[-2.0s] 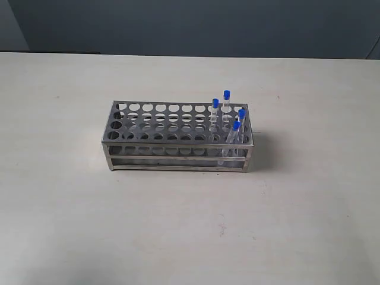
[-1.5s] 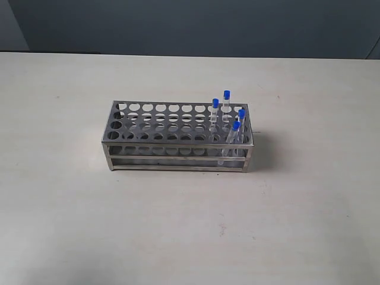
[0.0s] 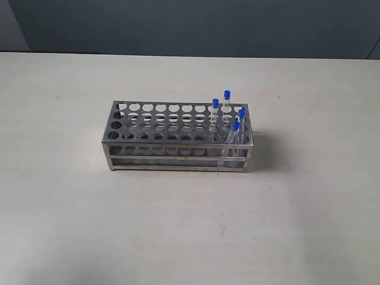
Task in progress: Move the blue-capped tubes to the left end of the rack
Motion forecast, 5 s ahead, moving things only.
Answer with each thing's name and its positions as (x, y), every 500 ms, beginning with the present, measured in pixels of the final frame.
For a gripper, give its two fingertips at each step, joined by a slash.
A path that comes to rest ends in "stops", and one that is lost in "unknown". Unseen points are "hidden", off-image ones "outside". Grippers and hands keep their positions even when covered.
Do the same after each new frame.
blue-capped test tube: (239, 132) (239, 132) (239, 132) (239, 132) (240, 132) (242, 112) (192, 87) (128, 80) (116, 100) (120, 108) (122, 114)
robot's right gripper: outside (304, 75)/(304, 75) (238, 96)/(256, 91) (235, 114)/(253, 110) (237, 118)/(245, 116) (240, 102)/(246, 101) (228, 47)/(236, 45) (106, 71)/(113, 67) (103, 75)/(109, 71) (103, 73)/(109, 69) (111, 99)/(117, 95)

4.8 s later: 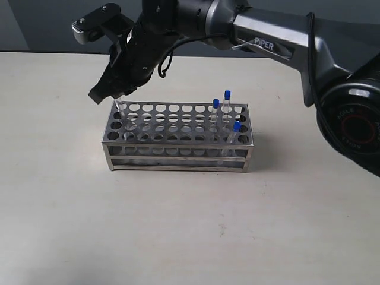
blue-capped test tube: (229, 143) (229, 143) (229, 143) (229, 143) (229, 143) (229, 143) (229, 143) (229, 143) (229, 137) (232, 113) (194, 111)
robot's right gripper: (110, 96)/(116, 92) (113, 103)/(119, 99) (115, 107)/(131, 94) (172, 60)/(191, 47) (232, 109)/(251, 100) (220, 124)/(240, 116) (223, 128)/(232, 125) (218, 130)/(236, 124) (225, 137)/(232, 134) (228, 104)/(235, 101) (183, 78)/(189, 73)

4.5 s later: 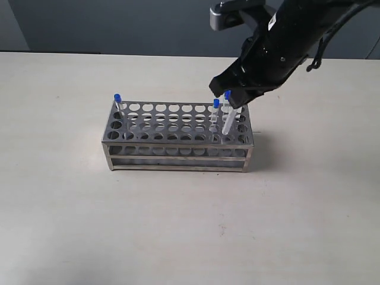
blue-capped test tube: (232, 113) (194, 111) (157, 109) (120, 107) (120, 114) (120, 121) stops
blue-capped test tube: (214, 121) (214, 121) (214, 121) (214, 121) (214, 121) (214, 121) (214, 121) (214, 121) (214, 121) (214, 121) (205, 99)
robot's right gripper: (228, 104)/(235, 101) (183, 78)/(189, 73) (118, 97)/(123, 91) (116, 103)/(121, 97) (110, 105)/(116, 100) (106, 109)/(111, 104) (102, 112)/(113, 102) (190, 80)/(197, 75) (202, 98)/(219, 90) (206, 116)/(215, 111) (207, 82)/(213, 78)

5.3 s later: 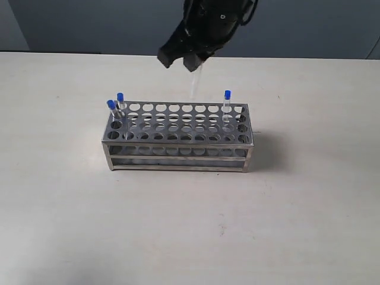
blue-capped test tube: (196, 77) (165, 90) (135, 102) (118, 108) (115, 114) (118, 126) (120, 129) stops
robot's right gripper: (183, 69)/(189, 65) (118, 93)/(124, 88) (113, 100)/(119, 95) (109, 104)/(114, 100) (101, 107)/(107, 103) (105, 122)/(111, 118) (100, 133)/(117, 119) (115, 103)/(127, 92) (184, 80)/(197, 70) (222, 78)/(235, 72) (216, 93)/(230, 87)

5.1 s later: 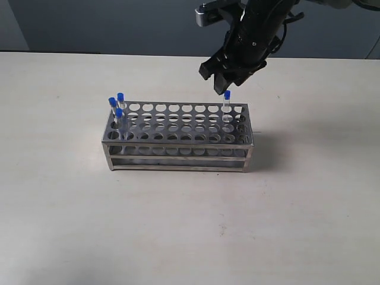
blue-capped test tube: (226, 112) (226, 112) (227, 103) (229, 90) (195, 81) (147, 101) (117, 118) (115, 131) (116, 139) stops
robot's right gripper: (214, 93)/(232, 85) (215, 105)/(234, 96) (219, 108)/(227, 105) (222, 79)/(228, 76) (184, 68)/(190, 64) (110, 108)/(115, 102) (108, 110)/(114, 104) (102, 122)/(108, 116) (101, 132)/(113, 120) (104, 93)/(107, 89) outside

